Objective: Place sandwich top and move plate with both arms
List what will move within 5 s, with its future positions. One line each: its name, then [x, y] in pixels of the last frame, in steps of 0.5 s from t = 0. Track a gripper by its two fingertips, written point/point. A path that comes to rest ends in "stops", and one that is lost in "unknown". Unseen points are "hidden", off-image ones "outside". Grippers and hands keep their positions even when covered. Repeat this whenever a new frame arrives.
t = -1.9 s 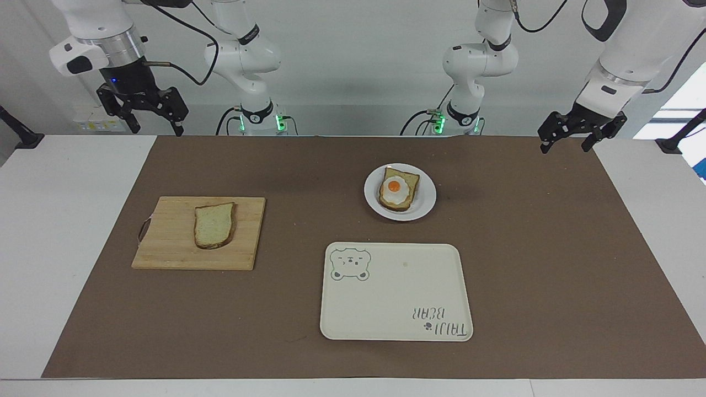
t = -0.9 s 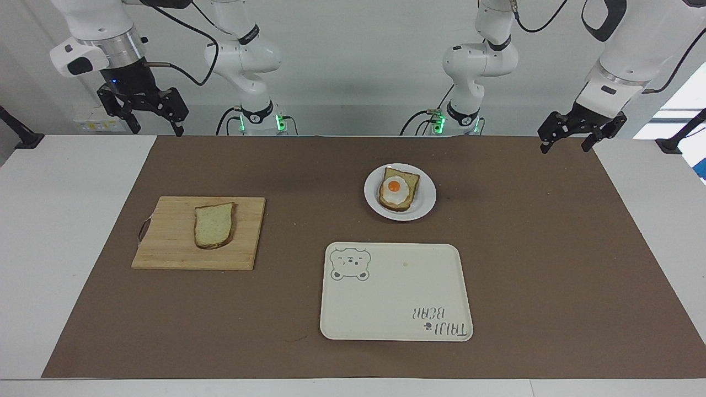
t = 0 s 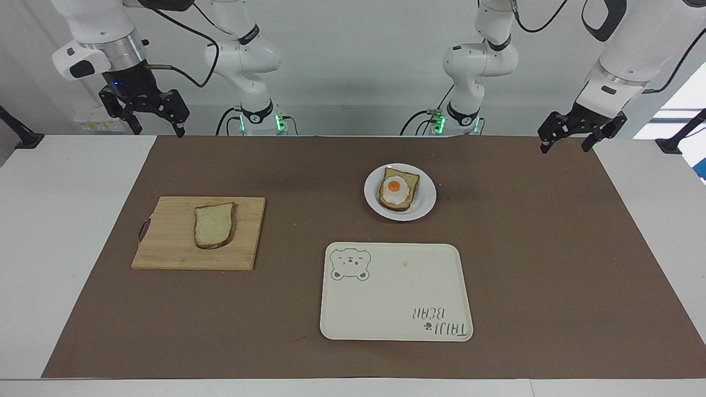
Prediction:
robot's right gripper: [140, 132]/[180, 135] [141, 137]/[181, 140] [152, 150]/[192, 151] [174, 176]/[212, 175] [177, 207]/[211, 202] [174, 229]/[207, 223] [174, 232]/[206, 226] [177, 229]/[208, 223] [176, 231]/[206, 223] [180, 232]/[208, 225] [195, 232]/[205, 229]

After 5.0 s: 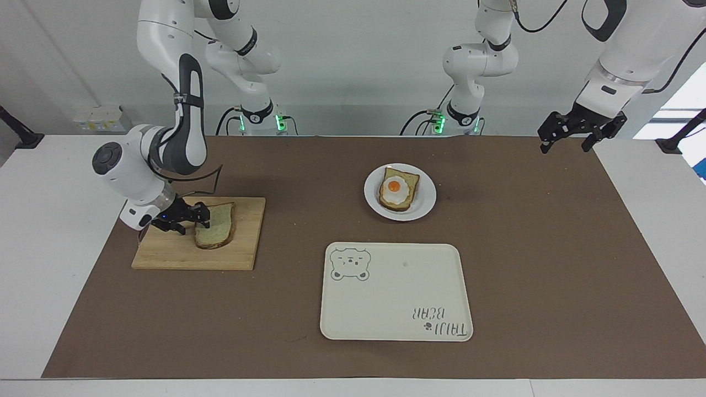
plain bread slice: [214, 225] [213, 224] [213, 225] [209, 229] [216, 223] [231, 217] [293, 204] [343, 194] [380, 192] [402, 191] [407, 191]
robot's right gripper: [195, 232]/[205, 229] [197, 231]/[200, 230] [196, 232]/[198, 231] [190, 233]/[192, 233] [204, 226]/[206, 225] [223, 212]/[225, 212] [279, 204]/[281, 204] [327, 194]/[329, 193] [362, 189]/[364, 188] [390, 197]/[392, 196] [393, 192]/[395, 191]

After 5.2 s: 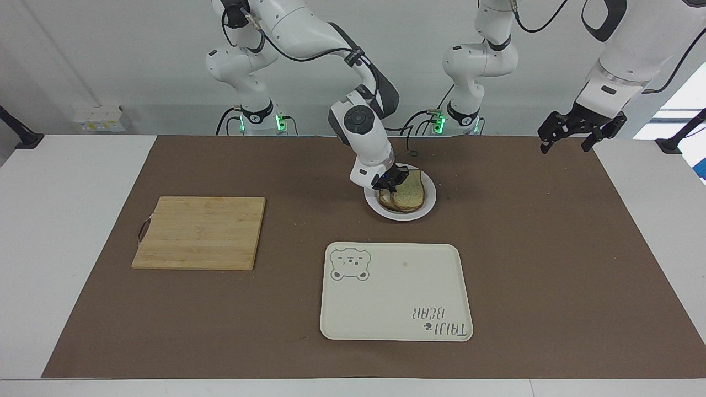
robot's left gripper: [546, 150]/[584, 148] [546, 150]/[584, 148] [546, 150]/[584, 148] [546, 150]/[584, 148] [546, 150]/[584, 148] [534, 149]/[571, 150] [489, 168]/[516, 176] [449, 182]/[470, 192] [428, 182]/[445, 192] [425, 181]/[441, 191] [422, 189]/[423, 190]
robot's right gripper: [391, 192]/[393, 192] [375, 200]/[395, 195] [333, 211]/[363, 206] [280, 205]/[315, 203] [243, 194]/[281, 194] [206, 166]/[247, 168] [162, 142]/[202, 148] [117, 130]/[156, 137] [135, 137]/[174, 142] [140, 135]/[180, 137] [141, 135]/[180, 137]

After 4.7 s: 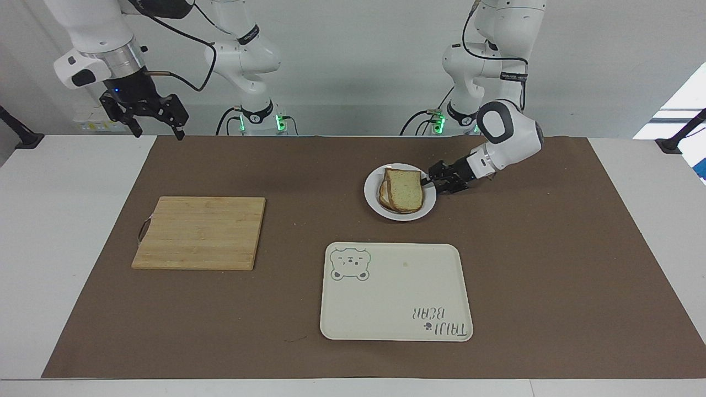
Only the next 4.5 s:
plain bread slice: [405, 190] [405, 190] [409, 196] [417, 240] [412, 271] [399, 280] stops
white round plate: [399, 192] [400, 193] [404, 199] [412, 242] [407, 273] [393, 282] stops
toast with fried egg: [398, 190] [399, 191] [402, 197] [410, 240] [405, 271] [392, 279] stops
robot's left gripper: [420, 185]/[429, 192] [422, 191]/[423, 192] [433, 205]/[434, 206] [441, 239]/[442, 239] [438, 264]/[439, 264] [424, 269]/[429, 270] [453, 272]/[472, 273] [496, 254]/[524, 251] [532, 194]/[567, 193] [538, 166]/[574, 165]

